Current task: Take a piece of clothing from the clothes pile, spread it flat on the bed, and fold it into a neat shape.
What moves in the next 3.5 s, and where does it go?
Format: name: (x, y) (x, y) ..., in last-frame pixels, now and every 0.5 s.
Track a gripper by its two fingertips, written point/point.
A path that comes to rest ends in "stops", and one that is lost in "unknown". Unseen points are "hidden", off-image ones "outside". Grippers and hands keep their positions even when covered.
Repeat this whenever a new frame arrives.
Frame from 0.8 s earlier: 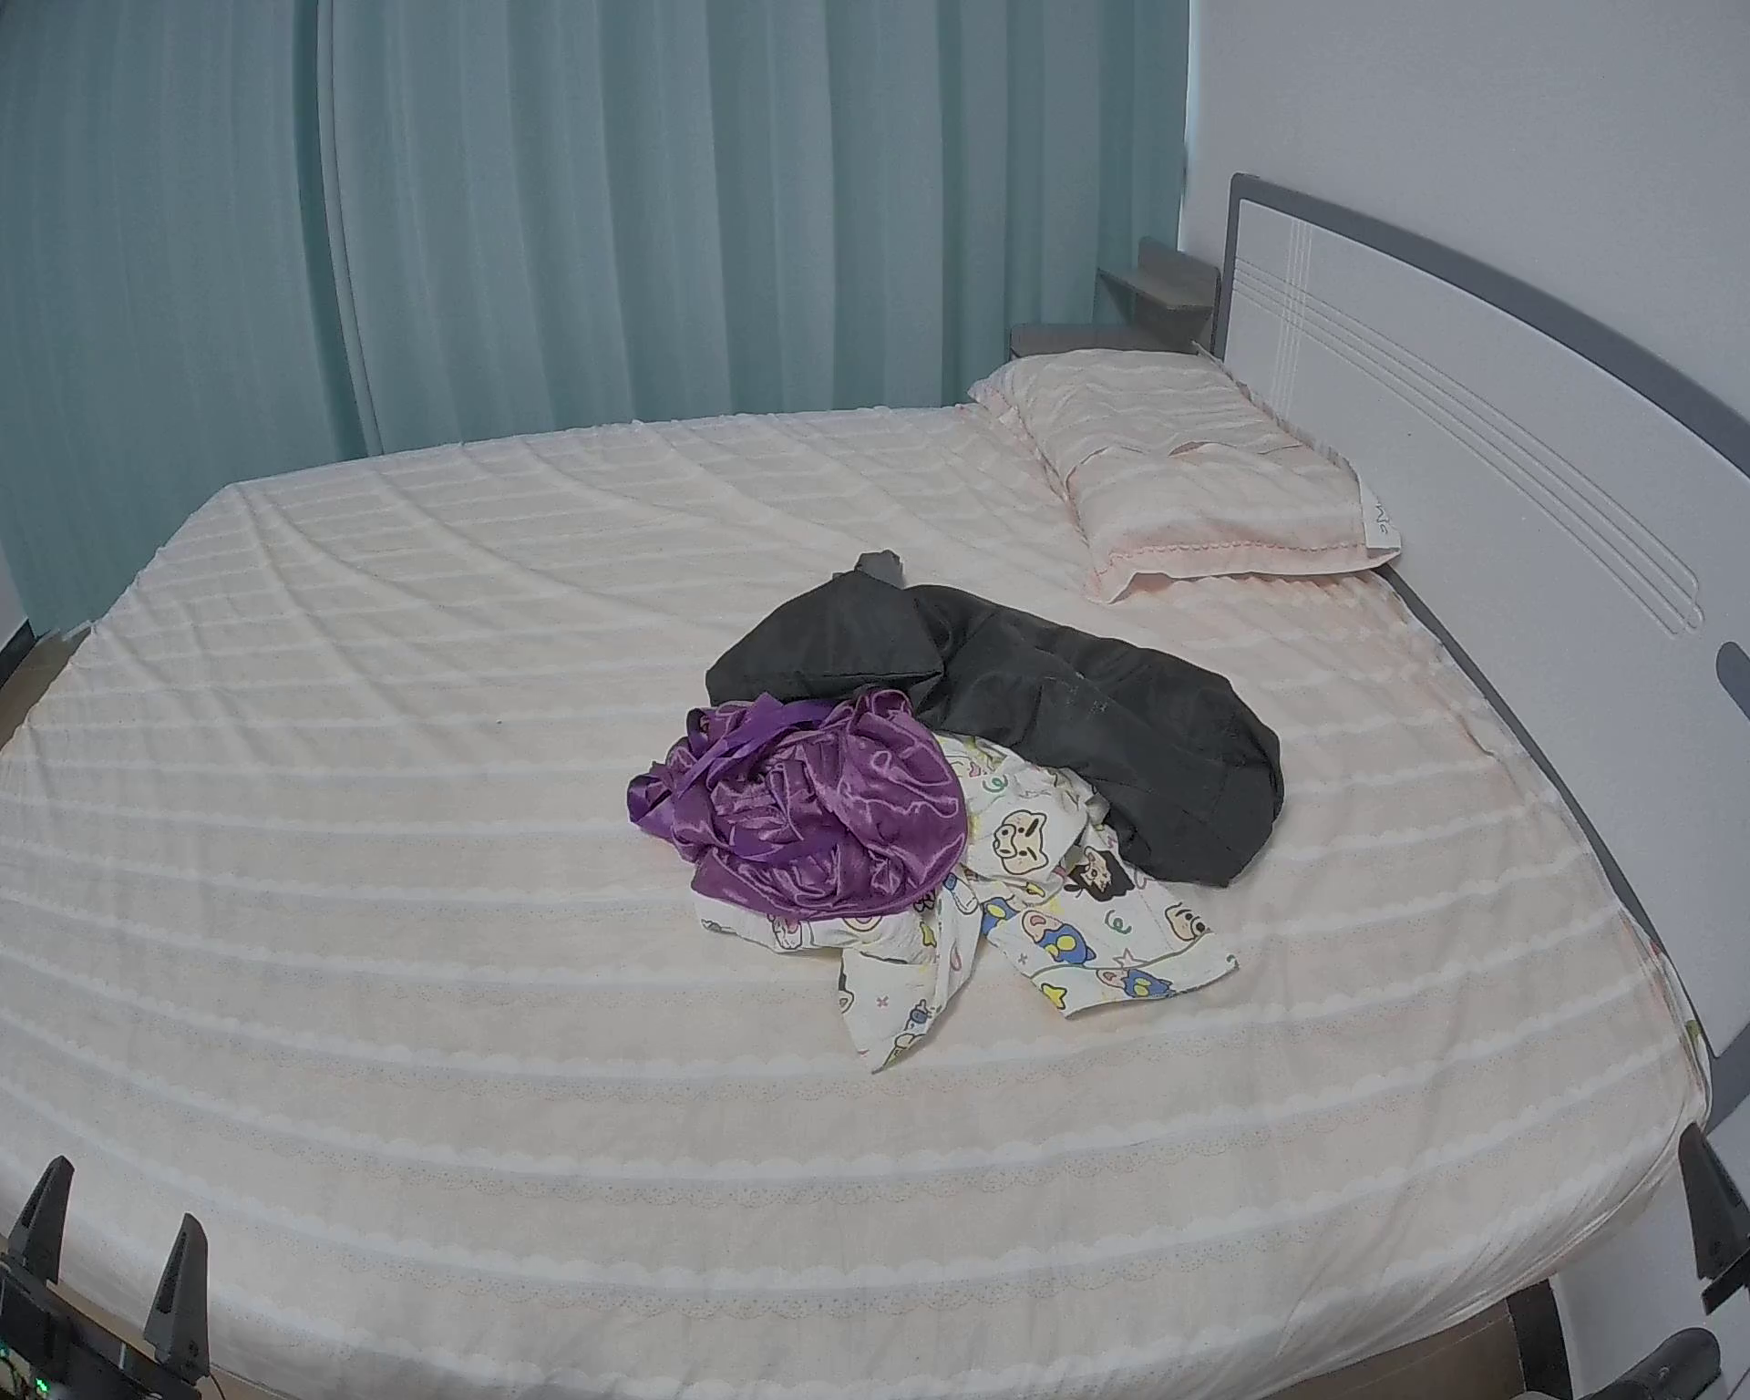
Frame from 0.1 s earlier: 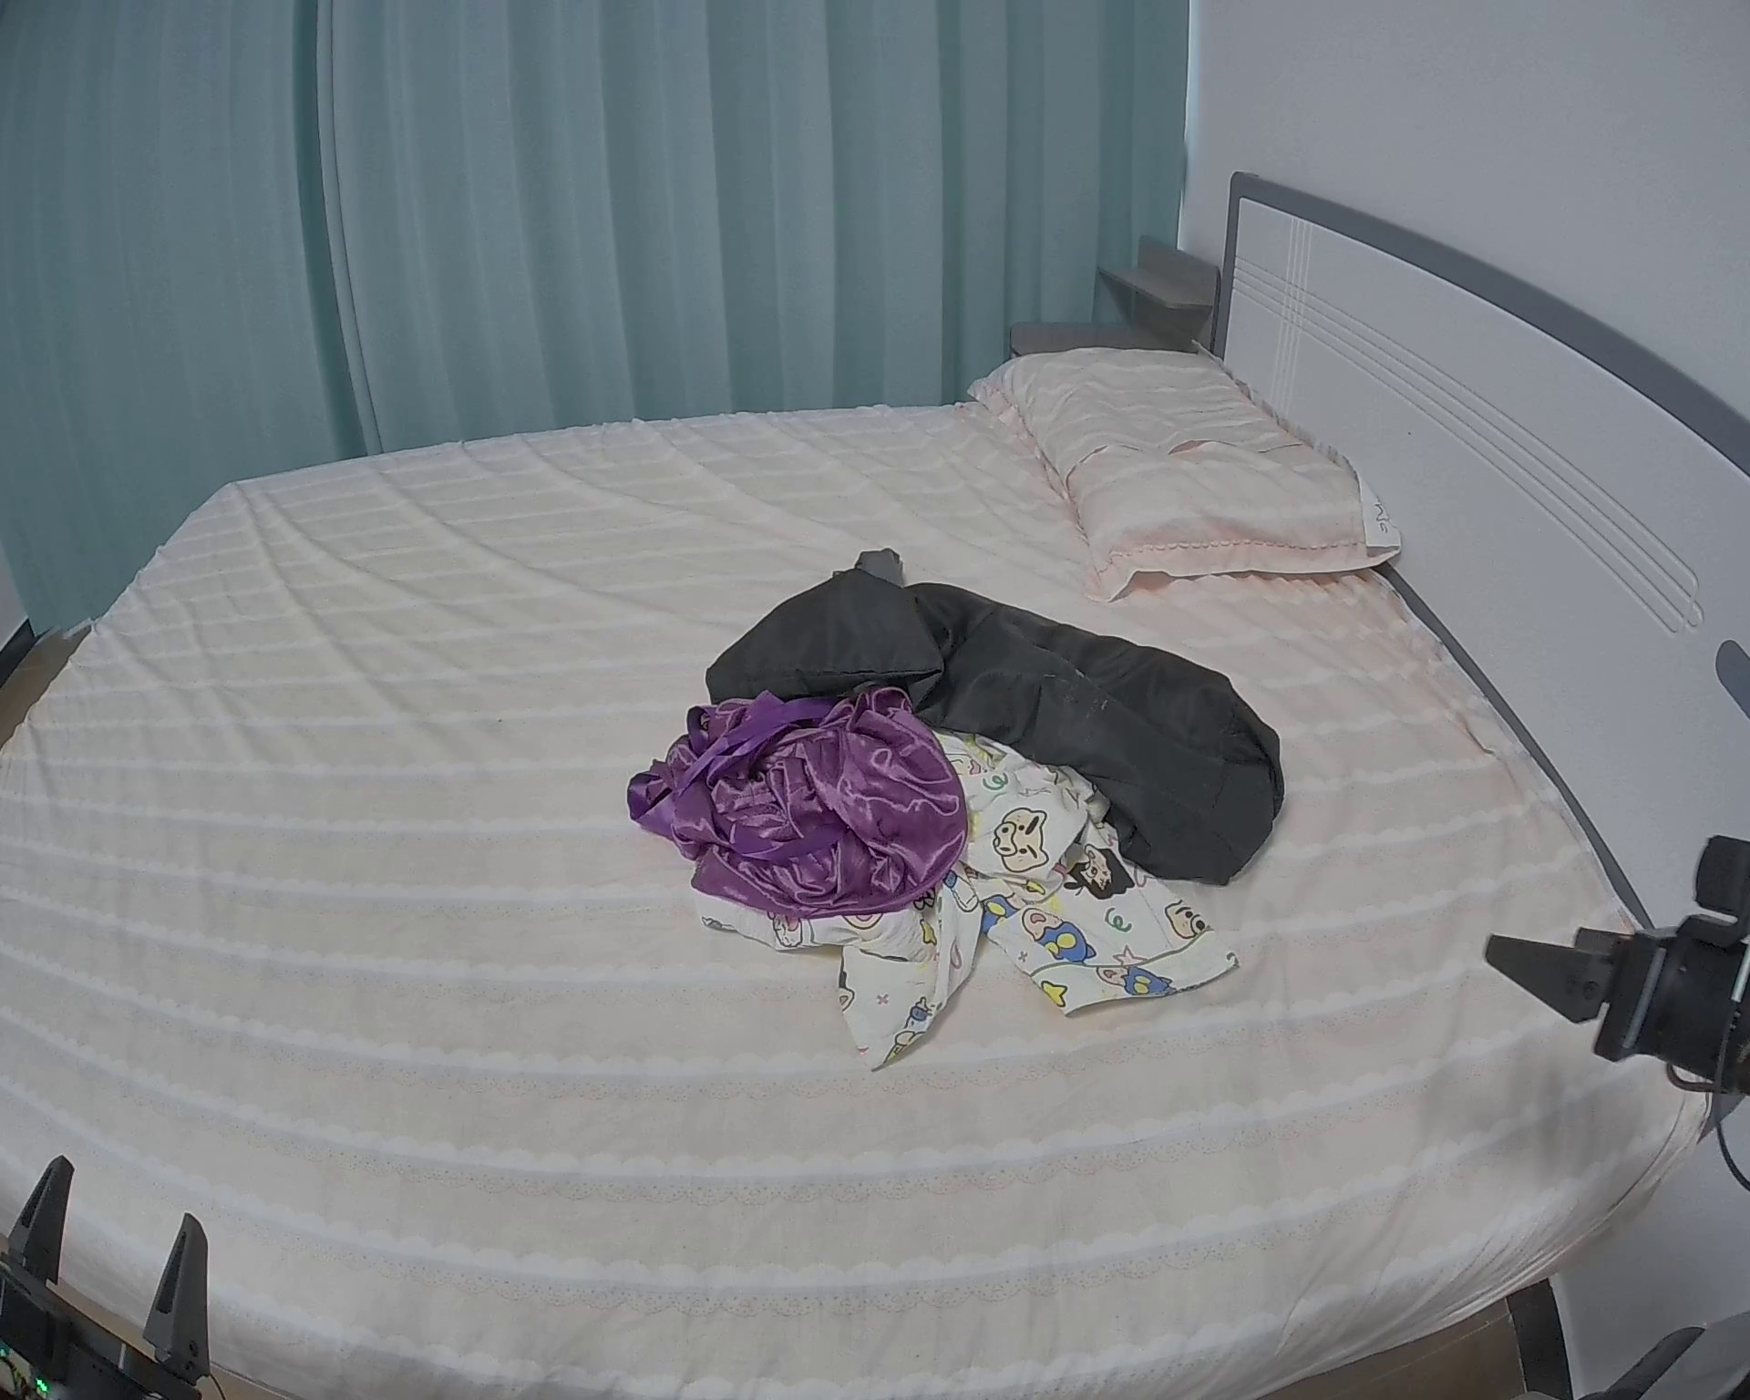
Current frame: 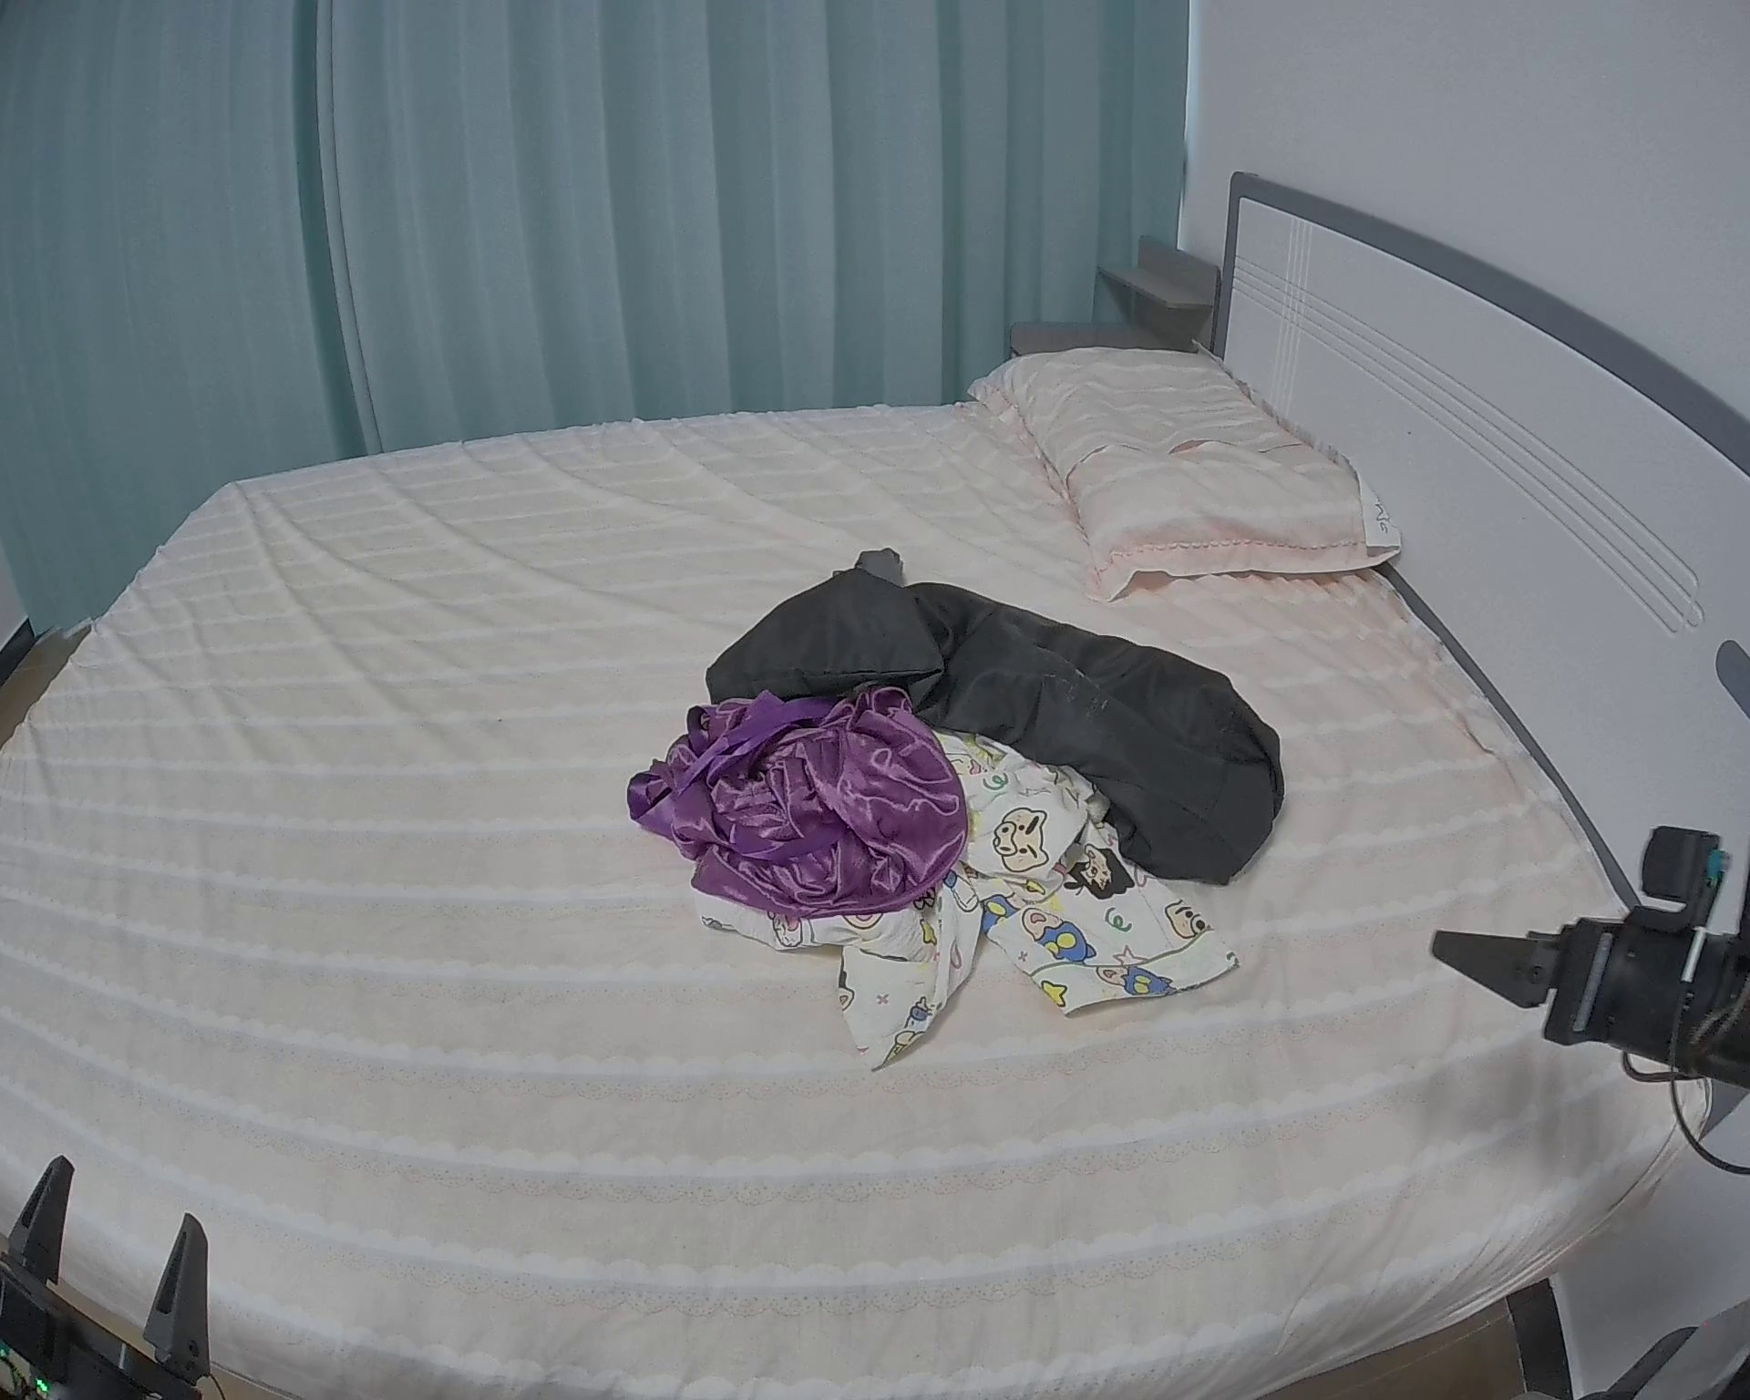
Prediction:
robot's right gripper: (1446, 937)/(1535, 940) (1260, 937)/(1357, 963) (1211, 972)/(1309, 1002) (1168, 1001)/(1268, 1030) (1137, 902)/(1239, 937) (1096, 908)/(1199, 937) (1073, 954)/(1119, 960) (1107, 942)/(1114, 943)

